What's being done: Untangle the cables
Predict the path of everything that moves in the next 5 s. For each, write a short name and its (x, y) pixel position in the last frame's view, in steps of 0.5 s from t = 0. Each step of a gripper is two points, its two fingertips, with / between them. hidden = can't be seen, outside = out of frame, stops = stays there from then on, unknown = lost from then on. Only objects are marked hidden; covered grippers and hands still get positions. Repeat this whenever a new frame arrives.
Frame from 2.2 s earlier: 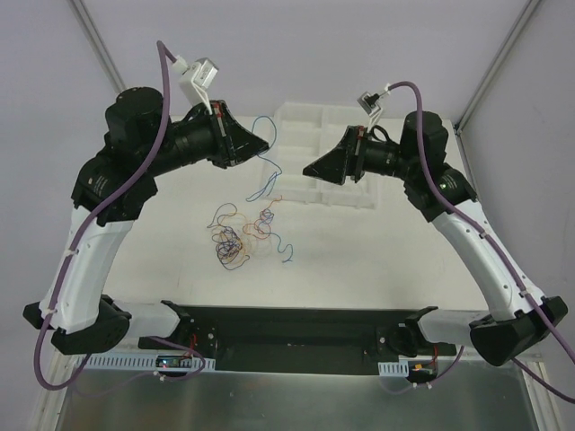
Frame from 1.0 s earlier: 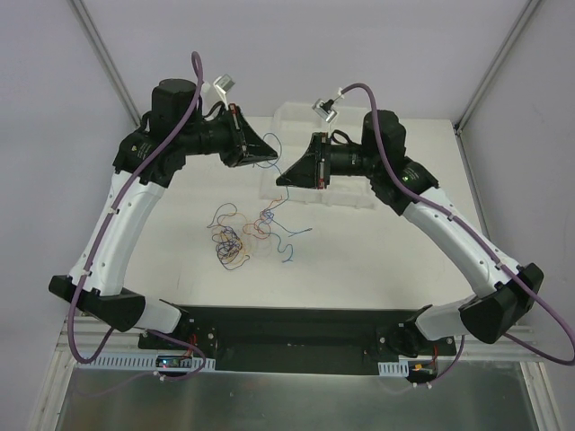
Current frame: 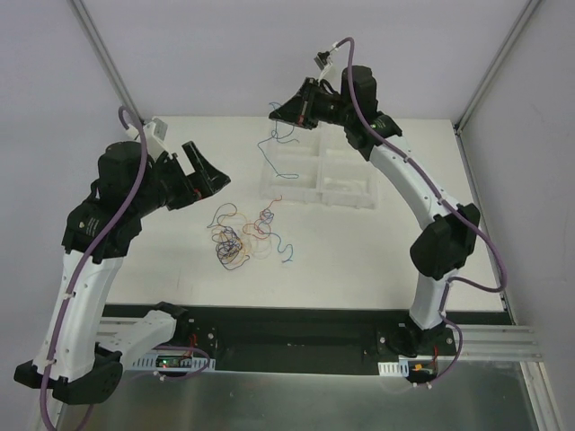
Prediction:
blue cable: (279, 144) (297, 162) (293, 175) (295, 179) (296, 180) (297, 181) stops
blue cable: (276, 235) (276, 235) (276, 235) (276, 235) (276, 235) (278, 236) (280, 236) (290, 224) (289, 225) (298, 212) (284, 173)
red cable: (261, 222) (261, 222) (261, 222) (261, 222) (261, 222) (262, 223) (263, 224) (285, 222) (287, 224) (292, 231) (310, 243)
robot's left gripper: (200, 188)/(229, 178) (218, 184)/(247, 179) (219, 180)/(249, 178) (231, 192)/(257, 189) (239, 222)/(255, 219) (253, 218)/(270, 219) (272, 224)/(278, 224) (287, 215)/(289, 215) (295, 206)/(296, 206) (299, 189)/(299, 188) (267, 135)/(268, 136)
robot's right gripper: (272, 115)/(272, 115) (285, 136)/(285, 136) (288, 160)/(288, 160) (294, 181)/(300, 183) (316, 193)/(332, 193) (339, 236)/(355, 237) (343, 235)/(358, 237) (331, 235)/(347, 240) (295, 208)/(308, 216) (279, 228)/(291, 235) (299, 234)/(318, 239)

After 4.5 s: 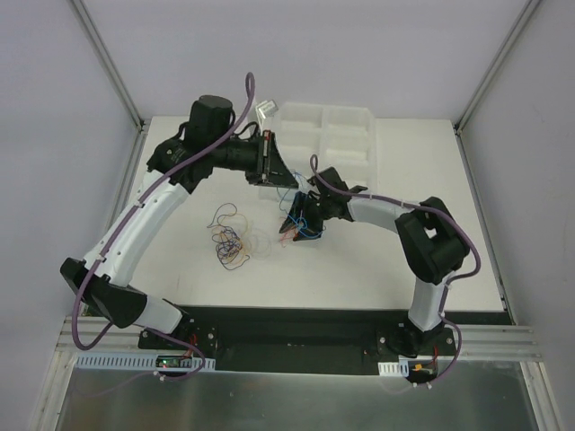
blue cable: (299, 211) (283, 170) (299, 187) (310, 210) (309, 217) (309, 220) (309, 227) (309, 205) (305, 168) (303, 172) (303, 177)
red cable: (293, 232) (311, 244) stops
robot's left gripper: (299, 183)/(300, 183) (268, 134)/(269, 135) (304, 165)/(305, 164) (323, 189)/(324, 189) (321, 200)/(322, 200) (320, 195)/(321, 194) (317, 190)/(318, 188) (246, 184)/(261, 173) (234, 207)/(254, 201) (227, 193)/(251, 191) (227, 194)/(250, 193)
robot's right gripper: (281, 231)/(293, 238) (299, 232)/(319, 237) (333, 216)/(356, 217) (330, 203)/(348, 196) (312, 212)/(324, 199) (294, 230)/(309, 212) (297, 219)/(297, 219) (300, 178)/(300, 178) (295, 129)/(295, 129) (295, 160)/(295, 160) (294, 174)/(298, 174)

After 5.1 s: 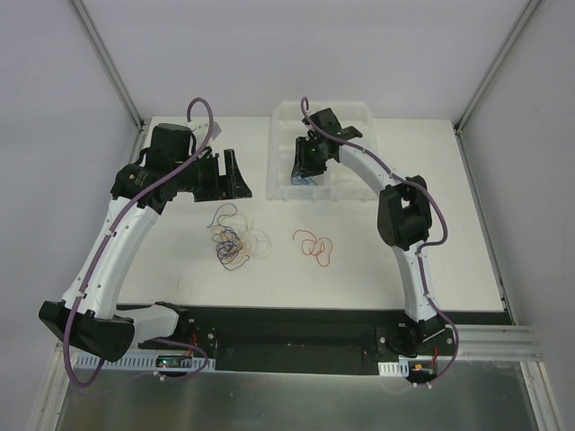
red cable: (314, 247) (314, 247) (314, 247) (314, 247) (311, 245) (325, 175) (354, 131) (356, 145) (355, 150) stops
yellow cable: (234, 241) (234, 241) (234, 241) (234, 241) (234, 241) (234, 241) (234, 241) (234, 241) (234, 241) (234, 241) (238, 252)
dark purple cable: (228, 240) (228, 240) (228, 240) (228, 240) (228, 240) (228, 240) (228, 240) (228, 240) (228, 240) (228, 241) (232, 256)
robot's left gripper: (228, 195)/(251, 193) (236, 212)/(257, 207) (268, 250)/(288, 242) (279, 244)/(298, 237) (271, 241)/(290, 235) (267, 213)/(288, 208) (253, 190)/(273, 186) (243, 182)/(265, 182) (238, 192)/(260, 190) (227, 236)/(245, 229) (237, 256)/(254, 250)
robot's right gripper: (294, 175)/(302, 176) (294, 170)/(312, 170) (323, 253)/(340, 252) (320, 255)/(332, 254) (323, 245)/(323, 245) (339, 175)/(339, 175) (364, 125)/(364, 125) (355, 131)/(366, 134) (338, 161)/(355, 167) (312, 241)/(328, 240) (279, 241)/(292, 238)

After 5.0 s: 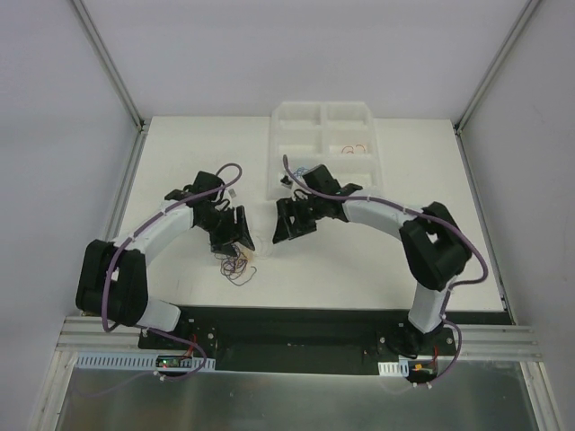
white cable: (255, 245) (254, 245) (258, 234) (274, 206) (289, 179) (348, 167) (317, 184) (310, 206) (306, 199) (334, 195) (358, 177)
yellow cable: (238, 253) (235, 257) (232, 255) (229, 248) (226, 241) (225, 236) (229, 232) stops
dark purple cable: (233, 257) (232, 259) (229, 255) (227, 246) (226, 237) (222, 236) stops
robot's left gripper: (237, 254)/(254, 248) (235, 266)/(249, 261) (232, 267)/(246, 260) (231, 265)/(248, 256) (223, 246)/(243, 238) (214, 240)/(235, 230) (248, 199)/(270, 192) (286, 185)/(305, 188) (306, 189)/(326, 193) (267, 223)/(289, 215) (263, 216)/(285, 209)
robot's right gripper: (274, 241)/(288, 238) (256, 243)/(269, 237) (264, 232)/(264, 232) (283, 174)/(283, 174) (320, 152)/(320, 152) (365, 151)/(365, 151) (333, 168)/(333, 168) (325, 179)/(325, 179) (323, 178)/(323, 178) (377, 123)/(377, 123) (369, 122)/(369, 122)

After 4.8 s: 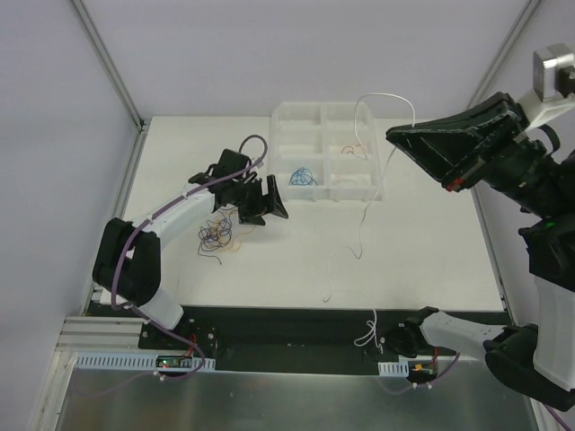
white cable: (370, 193) (333, 144) (353, 73) (378, 74) (382, 76) (384, 76) (386, 76) (383, 82) (362, 122) (354, 156) (352, 177)
robot's left gripper: (266, 222)/(287, 215) (254, 212)/(279, 207) (247, 224)/(273, 219) (252, 205)/(278, 205) (252, 202)/(278, 204) (247, 203)/(274, 207) (245, 204)/(272, 208) (244, 203)/(272, 208) stops
robot's right gripper: (386, 127)/(386, 127) (360, 86)/(360, 86) outside (412, 6)/(412, 6) outside outside outside outside (390, 75)/(390, 75) (366, 132)/(366, 132) (355, 170)/(355, 170)

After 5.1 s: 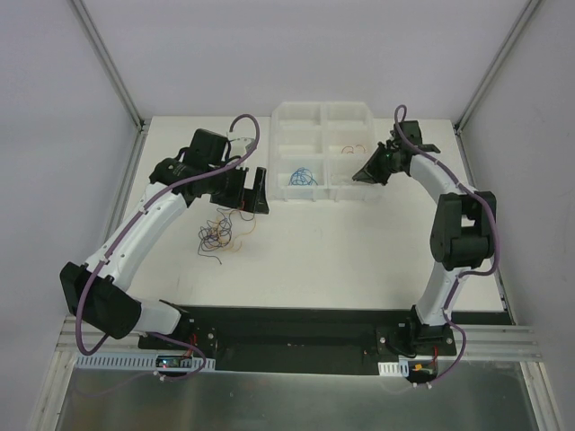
yellow cable: (229, 232) (229, 232) (229, 232) (229, 233) (243, 241) (285, 256) (286, 254) (285, 255) (285, 258) (303, 189) (322, 83)
dark purple cable: (220, 233) (220, 233) (220, 233) (221, 234) (234, 240) (274, 256) (275, 254) (275, 255) (278, 257) (283, 252) (278, 246)
robot's left gripper: (240, 203)/(269, 210) (239, 204)/(268, 212) (226, 211)/(258, 214) (203, 233)/(236, 228) (239, 254)/(265, 248) (286, 259)/(310, 262) (236, 237)/(258, 230) (248, 260)/(264, 253) (255, 266)/(276, 257) (265, 260)/(285, 252) (228, 247)/(245, 234)
robot's right gripper: (354, 177)/(354, 177) (353, 181)/(353, 181) (351, 175)/(359, 181) (353, 186)/(373, 195) (356, 228)/(376, 233) (338, 239)/(359, 244) (310, 258)/(328, 258) (283, 259)/(291, 258) (279, 261)/(279, 261) (295, 178)/(295, 178) (397, 70)/(397, 70)

